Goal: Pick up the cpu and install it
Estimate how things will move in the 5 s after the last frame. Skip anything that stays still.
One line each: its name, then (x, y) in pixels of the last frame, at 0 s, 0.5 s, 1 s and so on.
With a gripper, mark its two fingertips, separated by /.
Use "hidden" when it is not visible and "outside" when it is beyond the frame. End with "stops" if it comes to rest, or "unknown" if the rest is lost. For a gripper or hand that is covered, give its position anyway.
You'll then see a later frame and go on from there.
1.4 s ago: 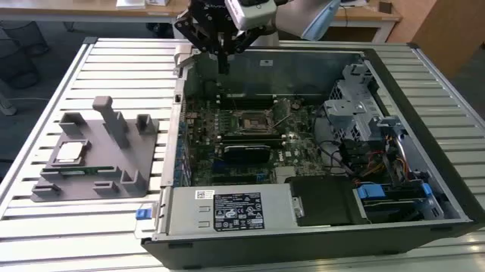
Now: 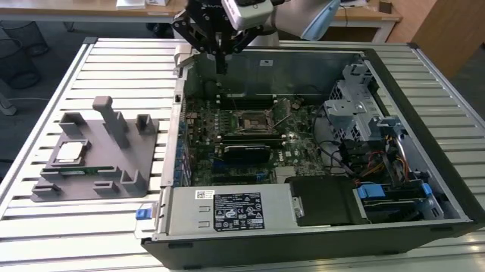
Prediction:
gripper: (222, 78)/(221, 78) (221, 78)/(220, 78) (219, 78)/(218, 78) (217, 78)/(216, 78) (214, 79)/(214, 79) (212, 79)/(211, 79) (209, 79)/(208, 79) (205, 79)/(205, 79) (201, 79)/(200, 79) (194, 79)/(194, 79) (187, 79)/(186, 79)

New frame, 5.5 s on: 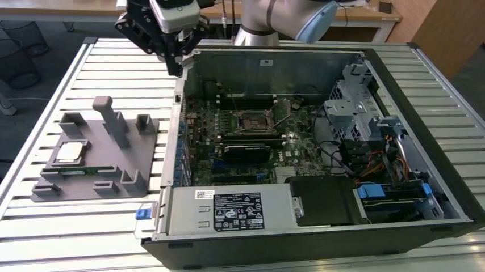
gripper: (177, 80)/(177, 80) (168, 81)/(168, 81) (160, 82)/(159, 82) (152, 84)/(152, 84) (142, 87)/(142, 87) (133, 89)/(133, 89) (123, 90)/(123, 90) (113, 91)/(113, 91) (103, 93)/(103, 93) (95, 95)/(95, 95) (85, 98)/(85, 98)

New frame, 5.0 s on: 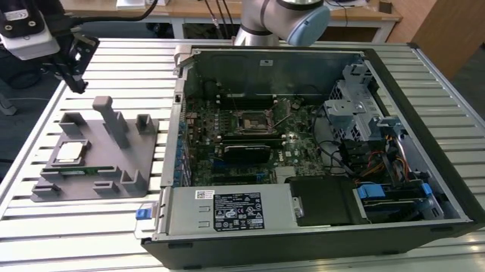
gripper: (85, 98)/(85, 98) (71, 98)/(71, 98) (61, 98)/(61, 98) (53, 98)/(52, 98) (46, 99)/(46, 99) (40, 99)/(39, 99) (35, 99)/(34, 99) (29, 99)/(29, 99) stops

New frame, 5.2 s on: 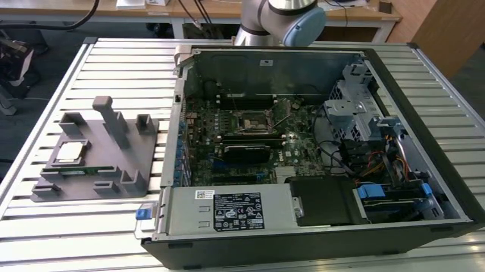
gripper: (29, 103)/(28, 103) (36, 107)/(27, 107) (44, 111)/(25, 110) (52, 113)/(20, 113) (56, 115)/(21, 117) (58, 119)/(24, 121) (60, 123)/(26, 125) (62, 126)/(28, 127) (65, 129)/(31, 131) (67, 132)/(33, 134) (69, 135)/(36, 138)

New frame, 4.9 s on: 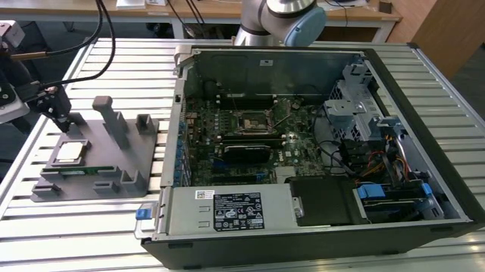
gripper: (68, 135)/(35, 137) (70, 138)/(38, 140) (71, 139)/(39, 141) (72, 140)/(40, 142) (74, 143)/(43, 145) (77, 145)/(46, 148) (79, 148)/(48, 150) (81, 150)/(50, 152) (82, 152)/(52, 154) (84, 153)/(54, 156) (85, 154)/(56, 156)

